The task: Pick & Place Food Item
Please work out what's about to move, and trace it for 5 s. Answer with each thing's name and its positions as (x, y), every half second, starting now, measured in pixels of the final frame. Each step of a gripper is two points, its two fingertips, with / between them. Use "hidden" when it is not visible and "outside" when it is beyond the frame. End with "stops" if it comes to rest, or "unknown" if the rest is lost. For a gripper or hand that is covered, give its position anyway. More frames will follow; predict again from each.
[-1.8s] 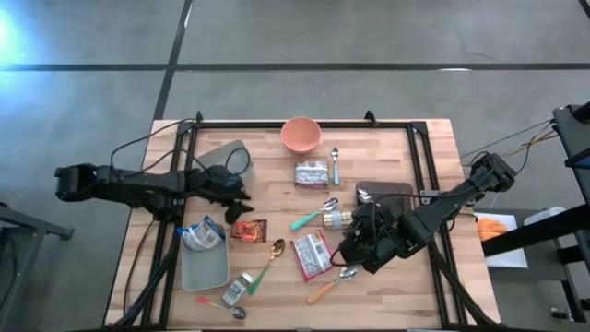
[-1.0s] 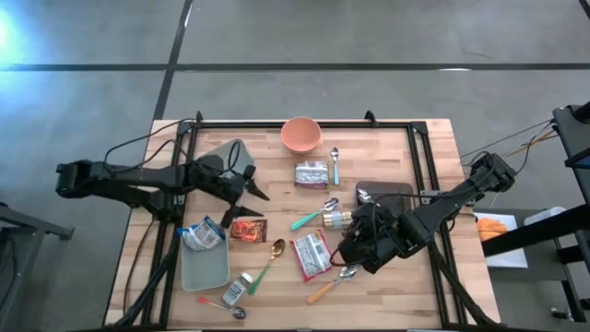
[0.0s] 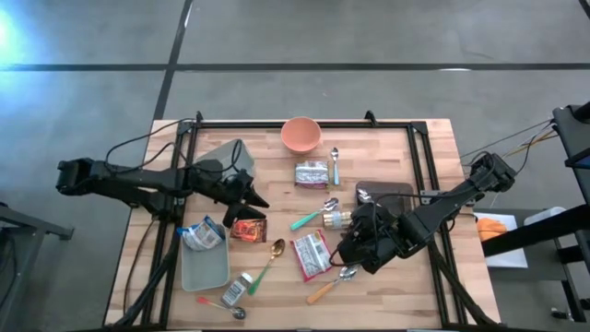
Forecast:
red-orange snack packet: (249, 231) (249, 231) (249, 231) (249, 231) (249, 231) (249, 231) (249, 231) (249, 232) (252, 230) (261, 215) (271, 198)
robot's left gripper: (269, 208)/(265, 218) (262, 213)/(261, 225) (262, 225)/(259, 237) (263, 217)/(260, 230) (259, 215)/(256, 227) (257, 216)/(254, 228) (259, 220)/(256, 232) (259, 223)/(257, 231) (261, 229)/(261, 229) (272, 218)/(272, 218) (278, 188)/(278, 188)
robot's right gripper: (341, 235)/(349, 227) (340, 235)/(348, 227) (340, 236)/(347, 226) (340, 236)/(347, 226) (340, 236)/(347, 226) (340, 236)/(347, 226) (340, 236)/(347, 226) (340, 237)/(346, 227) (340, 237)/(346, 227) (338, 229)/(345, 219) (324, 219)/(330, 208)

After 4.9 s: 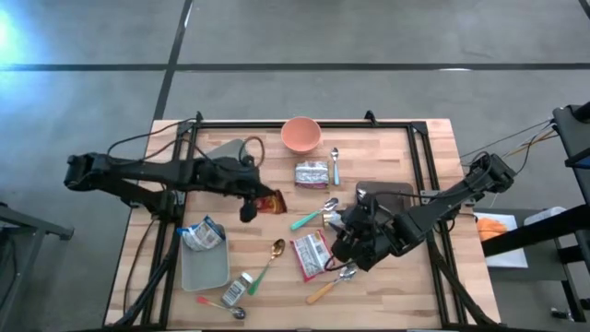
red-orange snack packet: (269, 202) (280, 182) (287, 166) (287, 164) (289, 165) (292, 166) (295, 172) (297, 184) (294, 195) (288, 196) (286, 196)
robot's left gripper: (274, 193)/(274, 193) (285, 167)/(285, 167) (284, 153)/(284, 153) (284, 153)/(284, 153) (284, 153)/(284, 153) (288, 156)/(288, 156) (289, 169)/(289, 169) (284, 167)/(283, 182) (292, 172)/(290, 193) (292, 184)/(288, 202) (283, 196)/(283, 198)
robot's right gripper: (328, 222)/(335, 212) (308, 195)/(315, 184) (301, 182)/(308, 170) (298, 170)/(305, 159) (291, 168)/(298, 157) (293, 160)/(293, 159) (294, 171)/(294, 171) (297, 186)/(297, 186) (295, 191)/(295, 191) (288, 196)/(288, 196) (286, 197)/(286, 197)

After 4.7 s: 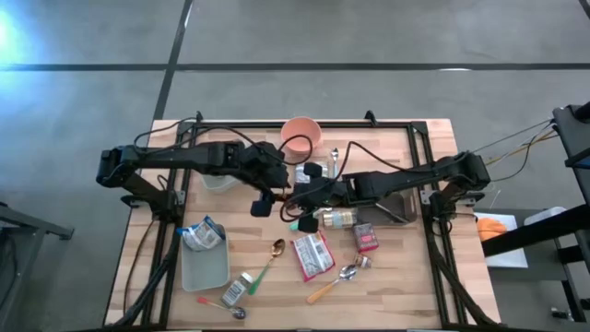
red-orange snack packet: (286, 196) (286, 196) (286, 196) (278, 187) (256, 157) (241, 140) (235, 141) (233, 143) (232, 145) (234, 148) (236, 150)
robot's left gripper: (290, 189)/(287, 201) (283, 196)/(283, 196) (282, 193)/(282, 193) (275, 185)/(275, 185) (250, 153)/(250, 153) (237, 143)/(237, 143) (232, 144)/(232, 144) (225, 147)/(225, 147) (226, 148)/(226, 148) (232, 151)/(232, 151) (233, 153)/(233, 153)
robot's right gripper: (287, 197)/(287, 197) (286, 198)/(286, 198) (286, 197)/(286, 197) (284, 203)/(288, 188) (302, 209)/(308, 193) (315, 224)/(321, 208) (320, 228)/(326, 212) stops

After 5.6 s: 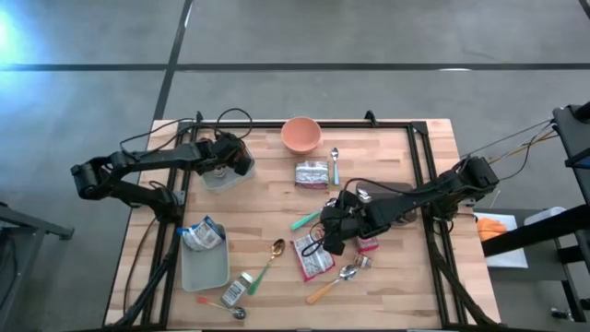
robot's left gripper: (230, 152)/(235, 155) (230, 146)/(241, 151) (236, 150)/(247, 157) (251, 178)/(259, 189) (253, 190)/(259, 201) (252, 186)/(259, 198) stops
robot's right gripper: (322, 228)/(328, 212) (323, 228)/(328, 212) (324, 227)/(327, 210) (319, 227)/(323, 210) (318, 229)/(315, 212) (309, 215)/(310, 205) (328, 216)/(328, 209) (335, 223)/(333, 208) (346, 227)/(344, 206) stops

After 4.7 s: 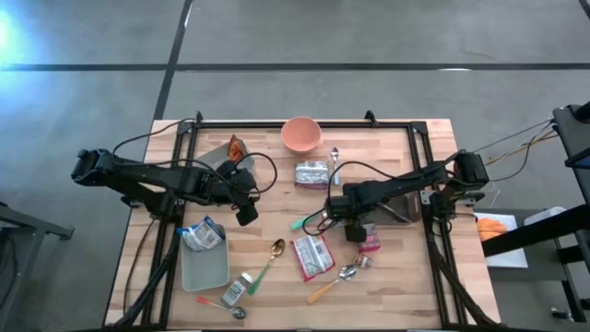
labelled spice jar: (338, 218) (333, 213) (328, 208) (323, 199) (316, 185) (308, 176) (306, 175) (303, 176) (291, 174) (261, 160) (242, 153)
robot's left gripper: (252, 184)/(258, 197) (253, 184)/(258, 197) (258, 183)/(265, 195) (270, 177)/(278, 187) (279, 166)/(287, 175) (290, 168)/(300, 181) (302, 173)/(310, 188) (303, 177)/(308, 188) (294, 171)/(299, 183) (248, 152)/(259, 164) (230, 144)/(241, 156)
robot's right gripper: (349, 226)/(347, 208) (345, 227)/(344, 211) (344, 223)/(343, 207) (330, 206)/(332, 189) (323, 192)/(327, 175) (319, 184)/(323, 167) (314, 184)/(319, 166) (314, 184)/(318, 166) (312, 189)/(318, 165) (316, 190)/(326, 167) (324, 198)/(335, 177)

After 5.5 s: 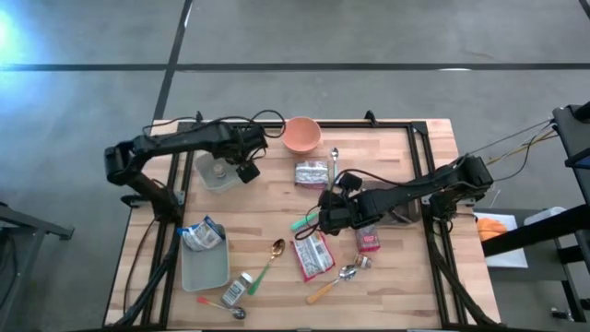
robot's left gripper: (235, 152)/(244, 165) (237, 154)/(245, 166) (236, 156)/(243, 168) (238, 153)/(246, 168) (237, 149)/(246, 165) (238, 144)/(248, 160) (234, 134)/(245, 150) (226, 148)/(238, 164) (226, 158)/(237, 175) stops
robot's right gripper: (324, 206)/(333, 186) (323, 207)/(333, 186) (323, 207)/(333, 186) (323, 209)/(332, 189) (323, 209)/(332, 189) (322, 209)/(332, 188) (324, 194)/(335, 175) (320, 184)/(333, 168) (321, 186)/(337, 177) (323, 188)/(333, 181) (322, 188)/(330, 182)

